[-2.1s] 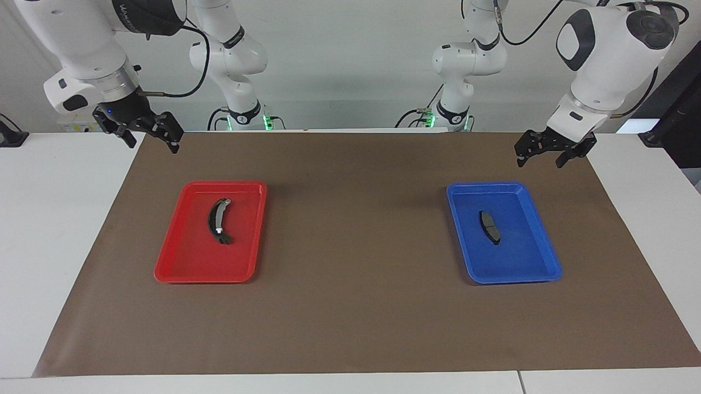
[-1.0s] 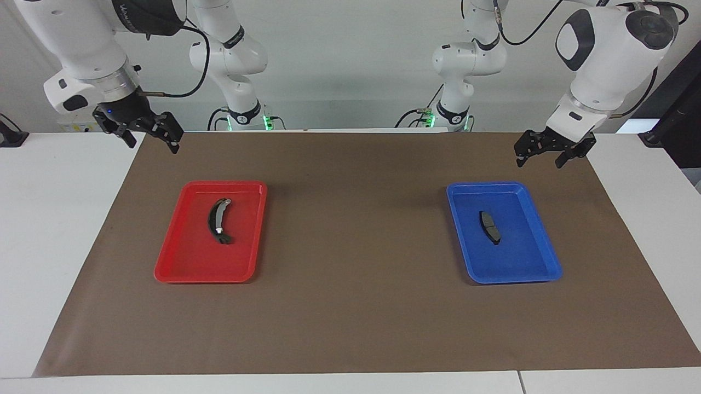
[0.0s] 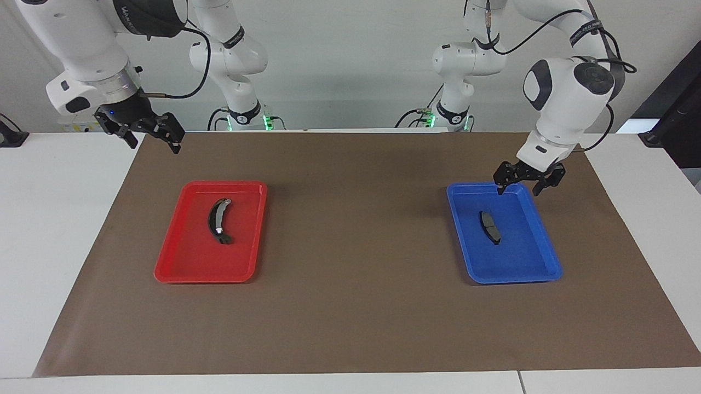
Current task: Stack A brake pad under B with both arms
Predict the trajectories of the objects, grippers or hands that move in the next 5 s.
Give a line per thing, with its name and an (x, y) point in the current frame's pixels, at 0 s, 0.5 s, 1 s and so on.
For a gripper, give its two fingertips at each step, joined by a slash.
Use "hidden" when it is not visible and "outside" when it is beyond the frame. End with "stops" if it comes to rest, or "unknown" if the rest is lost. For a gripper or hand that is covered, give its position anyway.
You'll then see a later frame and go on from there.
curved brake shoe: (220, 221) (220, 221) (220, 221) (220, 221) (220, 221) (220, 221) (219, 220) (215, 213) (230, 211) (236, 212) (294, 207)
small dark brake pad: (490, 228) (490, 228) (490, 228) (490, 228) (488, 228) (462, 223) (394, 210) (368, 220) (363, 227) stops
robot's left gripper: (503, 192)/(536, 192) (487, 211)/(516, 211) (480, 219)/(508, 219) (478, 225)/(503, 224) (484, 225)/(496, 225) (460, 220)/(473, 221) (380, 204)/(393, 205) (361, 216)/(373, 217) (354, 222)/(369, 224) (382, 212)/(413, 213) (446, 193)/(478, 196)
robot's right gripper: (135, 145)/(174, 150) (151, 171)/(188, 174) (185, 209)/(217, 209) (196, 216)/(226, 214) (200, 221)/(228, 219) (205, 222)/(225, 220) (209, 222)/(222, 221) (205, 211)/(219, 210) (219, 208)/(234, 207) (226, 209)/(241, 208) (284, 203)/(298, 201)

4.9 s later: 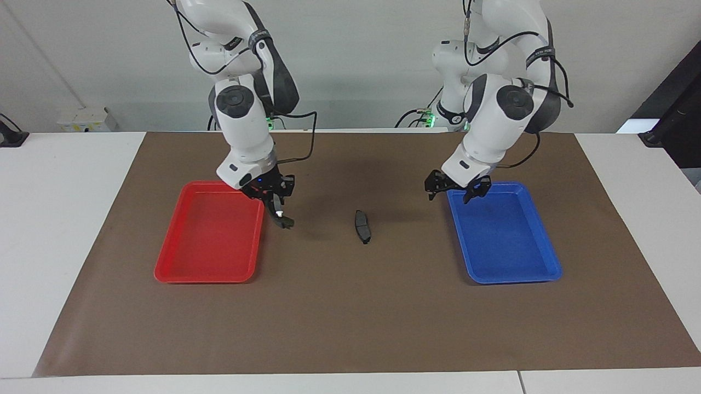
curved brake shoe: (279, 207) (338, 208) (357, 229) stops
robot's left gripper: (433, 198)/(465, 201) (481, 173)/(514, 176) (522, 151)/(560, 155) (530, 154)/(568, 159) (526, 154)/(564, 159) (525, 154)/(562, 160) (524, 154)/(561, 159) (522, 152)/(559, 157) (524, 153)/(561, 157) (525, 153)/(562, 156) (530, 153)/(567, 155)
robot's right gripper: (267, 204)/(282, 203) (326, 206)/(340, 205) (343, 229)/(356, 228) (348, 226)/(361, 225) (346, 228)/(359, 227) (347, 228)/(360, 227) (346, 228)/(360, 227) (338, 227)/(366, 224) (309, 219)/(341, 219) (215, 211)/(251, 217) (162, 164)/(199, 172)

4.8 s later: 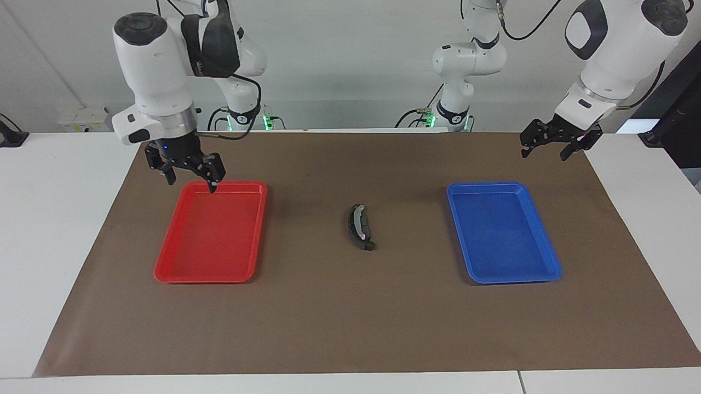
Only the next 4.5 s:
robot's right gripper: (174, 185)/(212, 193) (147, 142)/(183, 151) (157, 144)/(194, 151) (149, 144)/(186, 151) (146, 145)/(184, 150) (146, 138)/(185, 143) (142, 136)/(181, 140) stops

